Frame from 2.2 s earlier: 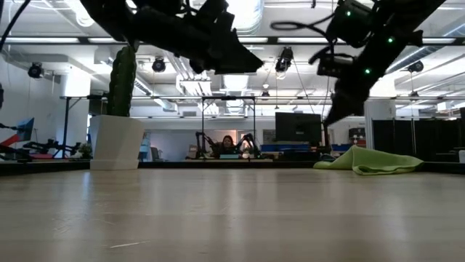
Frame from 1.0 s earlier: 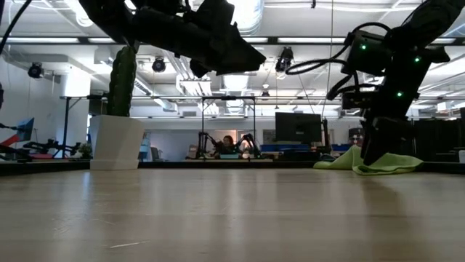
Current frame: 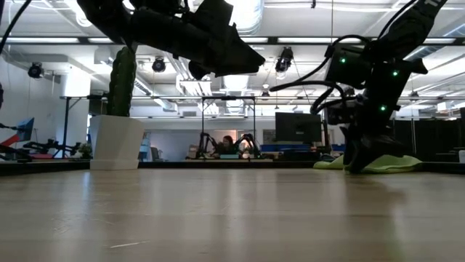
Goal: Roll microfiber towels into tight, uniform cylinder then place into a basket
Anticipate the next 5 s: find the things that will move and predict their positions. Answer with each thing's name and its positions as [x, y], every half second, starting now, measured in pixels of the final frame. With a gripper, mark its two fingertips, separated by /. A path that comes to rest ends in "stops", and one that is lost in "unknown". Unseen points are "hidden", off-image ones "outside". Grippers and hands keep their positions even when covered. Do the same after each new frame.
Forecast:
green microfiber towel: [369, 163] [341, 157] [313, 151] [297, 148] [292, 146] [290, 144] [288, 143] [286, 144] [292, 153] [287, 144] [287, 144]
robot's left gripper: [257, 68]/[263, 62] [257, 68]/[263, 62] [259, 76]/[265, 71] [260, 91]/[266, 86] [259, 93]/[266, 87] [256, 93]/[264, 88] [254, 93]/[262, 89] [259, 90]/[259, 90] [257, 72]/[257, 72] [256, 87]/[260, 85] [258, 95]/[267, 95]
robot's right gripper: [354, 176]/[347, 167] [344, 168]/[344, 168] [289, 134]/[289, 134] [268, 105]/[269, 105] [265, 98]/[265, 98] [263, 95]/[263, 95] [261, 90]/[261, 90] [265, 96]/[265, 96] [277, 113]/[277, 113] [264, 95]/[264, 95] [264, 94]/[264, 94]

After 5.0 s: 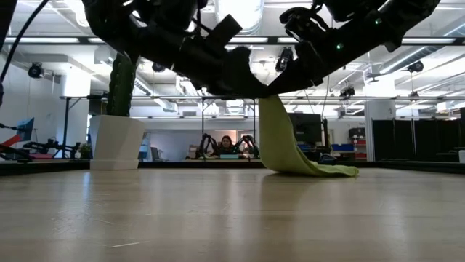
green microfiber towel: [287, 144] [288, 146] [288, 147] [288, 148] [285, 147] [269, 152] [260, 156] stops
robot's left gripper: [258, 95]/[267, 95] [261, 97]/[270, 99] [264, 95]/[268, 95] [265, 97]/[265, 97] [258, 98]/[258, 98] [234, 99]/[234, 99] [224, 111]/[224, 111] [219, 117]/[219, 117] [220, 116]/[220, 116] [222, 114]/[222, 114] [225, 111]/[225, 111]
robot's right gripper: [264, 94]/[264, 94] [266, 97]/[266, 97] [266, 98]/[266, 98] [269, 102]/[269, 102] [274, 111]/[273, 110] [287, 131]/[282, 126] [330, 181]/[315, 168] [344, 168]/[331, 159] [343, 175]/[336, 170] stops

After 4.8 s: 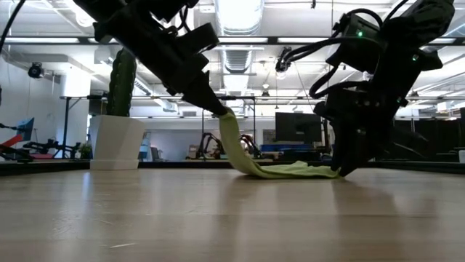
green microfiber towel: [258, 156] [262, 156] [268, 154] [282, 142] [299, 120] [306, 96] [307, 77] [309, 65] [315, 81] [296, 101] [250, 142]
robot's left gripper: [224, 112]/[224, 112] [225, 111]/[225, 111] [223, 117]/[223, 117] [222, 120]/[222, 120] [208, 128]/[208, 128] [209, 63]/[209, 63] outside outside outside outside [170, 98]/[170, 98]
robot's right gripper: [340, 175]/[334, 171] [341, 178]/[338, 176] [321, 150]/[321, 150] [314, 82]/[314, 82] [324, 36]/[324, 36] outside outside outside outside outside [293, 91]/[293, 91]

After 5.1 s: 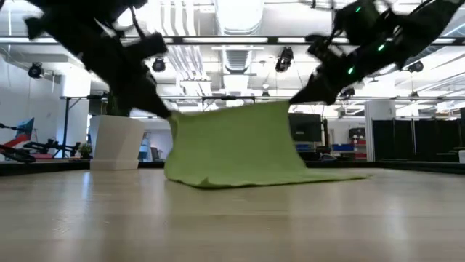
green microfiber towel: [240, 151] [244, 154] [248, 158] [243, 159] [236, 160] [232, 160] [233, 163] [236, 173] stops
robot's left gripper: [169, 113]/[169, 113] [190, 110]/[190, 110] [194, 132]/[194, 132] [201, 128]/[201, 128] [201, 123]/[201, 123] [204, 119]/[204, 119] [203, 121]/[203, 120] [204, 125]/[200, 113] [193, 124]/[183, 110] [183, 135]/[172, 123] [192, 130]/[182, 121]
robot's right gripper: [289, 102]/[289, 102] [298, 132]/[298, 132] [319, 140]/[319, 140] [330, 149]/[330, 149] [333, 151]/[333, 151] [337, 149]/[330, 148] [337, 150]/[328, 147] [347, 160]/[334, 155] [343, 165]/[335, 161] [344, 169]/[335, 164] [340, 171]/[330, 165]

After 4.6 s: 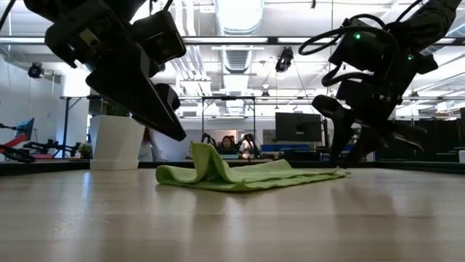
green microfiber towel: [236, 173] [236, 173] [236, 173] [236, 173] [237, 173] [239, 173] [240, 174] [241, 174] [241, 174] [236, 175] [218, 175]
robot's left gripper: [183, 135]/[171, 123] [193, 130]/[184, 121] [193, 131]/[184, 122] [191, 133]/[182, 126] [192, 132]/[183, 124] [191, 133]/[181, 125] [189, 133]/[179, 125] [186, 135]/[176, 127] [185, 137]/[176, 130] [184, 138]/[175, 131] [178, 141]/[166, 134]
robot's right gripper: [342, 168]/[332, 163] [343, 178]/[333, 172] [339, 177]/[331, 173] [339, 170]/[332, 167] [337, 177]/[333, 175] [339, 175]/[337, 174] [349, 176]/[342, 174] [334, 183]/[328, 180] [345, 167]/[341, 166] [347, 177]/[343, 177] [323, 182]/[317, 180]

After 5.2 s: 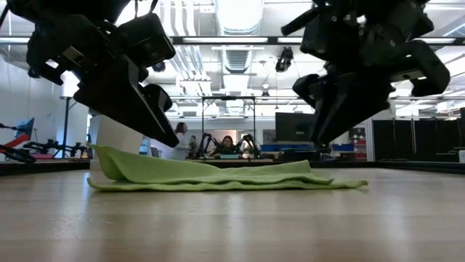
green microfiber towel: [211, 175] [211, 175] [211, 175] [211, 175] [211, 174] [212, 175] [214, 175] [219, 175] [223, 176] stops
robot's right gripper: [319, 143]/[313, 143] [338, 188]/[316, 179] [329, 179]/[319, 175] [332, 180]/[319, 176] [326, 184]/[315, 179] [332, 186]/[325, 183] [341, 187]/[324, 183] [340, 187]/[325, 183] [346, 189]/[339, 187] [353, 180]/[335, 178] [349, 189]/[340, 187]

